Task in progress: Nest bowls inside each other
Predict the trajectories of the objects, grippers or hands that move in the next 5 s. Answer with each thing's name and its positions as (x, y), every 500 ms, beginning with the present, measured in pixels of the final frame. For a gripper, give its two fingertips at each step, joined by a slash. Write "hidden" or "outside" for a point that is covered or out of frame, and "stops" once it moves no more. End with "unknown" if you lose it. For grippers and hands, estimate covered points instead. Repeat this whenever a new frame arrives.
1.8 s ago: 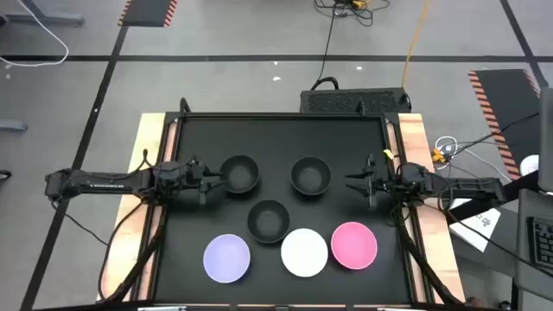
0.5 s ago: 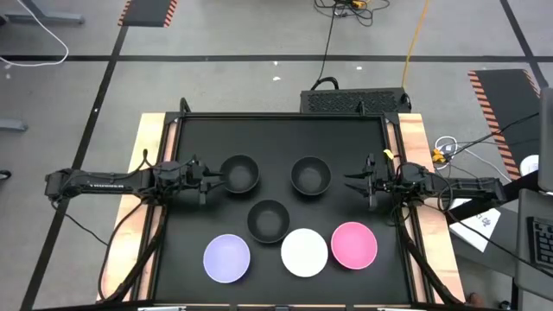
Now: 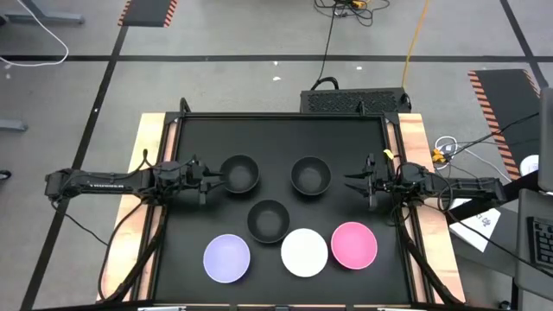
left gripper: (225, 174)/(225, 181) (225, 174)/(225, 181) (224, 172)/(224, 181) (224, 171)/(224, 180) (226, 168)/(226, 176) (224, 162)/(223, 172) (223, 160)/(221, 170) (219, 153)/(221, 161) stops
right gripper: (343, 176)/(344, 183) (343, 176)/(344, 183) (344, 174)/(345, 182) (347, 170)/(348, 178) (352, 167)/(352, 175) (355, 164)/(355, 173) (353, 164)/(354, 173) (349, 160)/(348, 168) (344, 155)/(342, 164) (340, 150)/(337, 160) (338, 151)/(334, 159)

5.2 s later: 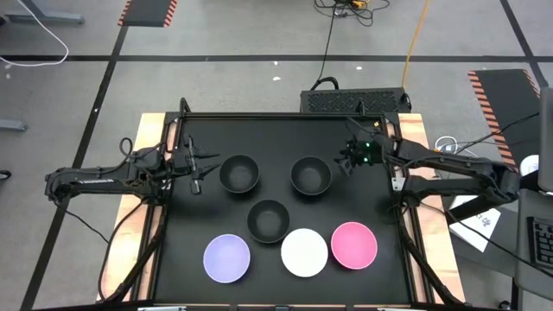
black bowl: (311, 176) (311, 176) (311, 176) (311, 176) (311, 176) (313, 181) (314, 184) (313, 180) (309, 177) (303, 184) (296, 202)
right gripper: (338, 153)/(334, 160) (331, 159)/(336, 168) (325, 165)/(335, 174) (320, 170)/(331, 177) (320, 171)/(330, 178) (320, 172)/(329, 178) (321, 173)/(327, 177) (320, 171)/(324, 173) (317, 168)/(321, 170) (313, 174)/(317, 176) (308, 192)/(313, 194)

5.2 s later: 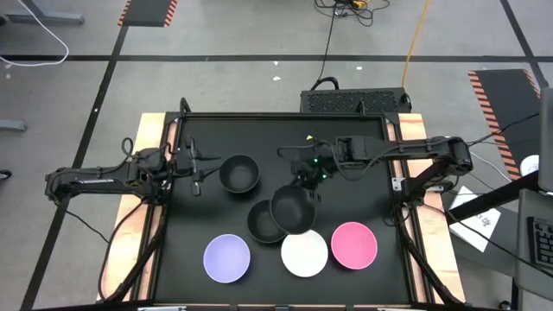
black bowl: (293, 209) (288, 212) (283, 215) (277, 218) (276, 211) (271, 213) (271, 218) (273, 215) stops
left gripper: (222, 157)/(221, 167) (217, 162)/(216, 171) (212, 166)/(211, 175) (206, 170)/(206, 180) stops
right gripper: (307, 199)/(311, 201) (302, 202)/(307, 204) (298, 204)/(302, 207) (294, 207)/(298, 210) (291, 202)/(296, 204) (282, 203)/(286, 205) (278, 207)/(283, 209) (278, 205)/(283, 206) (278, 202)/(283, 203) (278, 202)/(283, 202) (277, 206)/(285, 208)

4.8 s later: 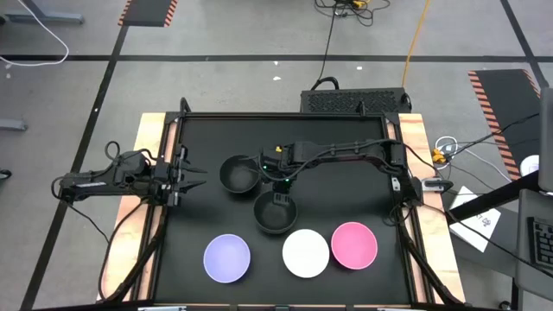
left gripper: (208, 172)/(206, 181) (208, 172)/(206, 181) (208, 172)/(206, 181) (208, 172)/(206, 181) (208, 172)/(206, 182) (208, 175)/(206, 185) (207, 169)/(206, 178) (204, 149)/(205, 159) (202, 131)/(205, 142) (213, 144)/(210, 153) (223, 157)/(215, 164)
right gripper: (278, 203)/(283, 204) (275, 209)/(287, 211) (274, 211)/(290, 212) (275, 209)/(290, 211) (276, 202)/(289, 206) (292, 177)/(293, 186) (319, 174)/(321, 183) (328, 177)/(329, 186) (336, 180)/(337, 189) (337, 184)/(337, 193) (337, 187)/(338, 196)

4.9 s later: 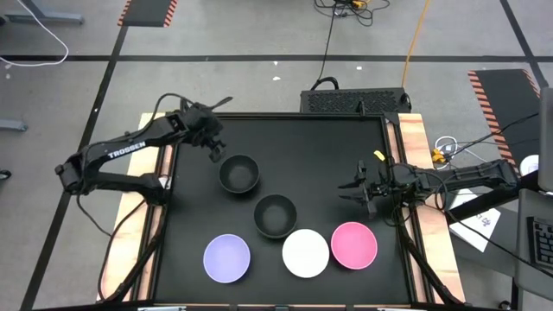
black bowl: (239, 174) (239, 174) (239, 174) (241, 174) (241, 174) (241, 174) (241, 174) (243, 174) (246, 173) (249, 172) (255, 173)
left gripper: (223, 155)/(214, 162) (226, 166)/(216, 173) (228, 176)/(218, 183) (232, 176)/(222, 183) (233, 174)/(223, 181) (234, 176)/(226, 181) (234, 178)/(229, 182) (236, 176)/(231, 179) (238, 173)/(234, 176) (241, 170)/(237, 172) (244, 167)/(240, 170)

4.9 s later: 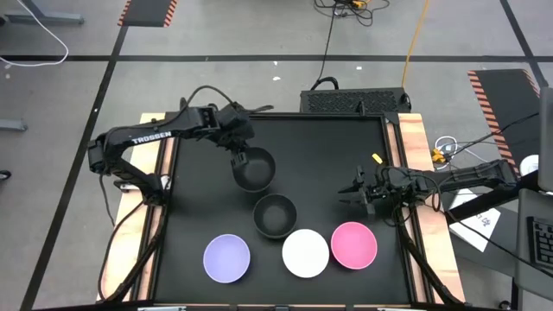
black bowl: (254, 169) (260, 188) (272, 201) (276, 211) (276, 216) (275, 216) stops
left gripper: (244, 164)/(239, 167) (246, 181)/(241, 183) (260, 194)/(254, 196) (269, 204)/(264, 206) (271, 209)/(266, 211) (271, 209)/(265, 211) (272, 211)/(262, 213) (273, 212)/(261, 213) (275, 210)/(261, 212) (277, 197)/(263, 204) (265, 180)/(258, 194)

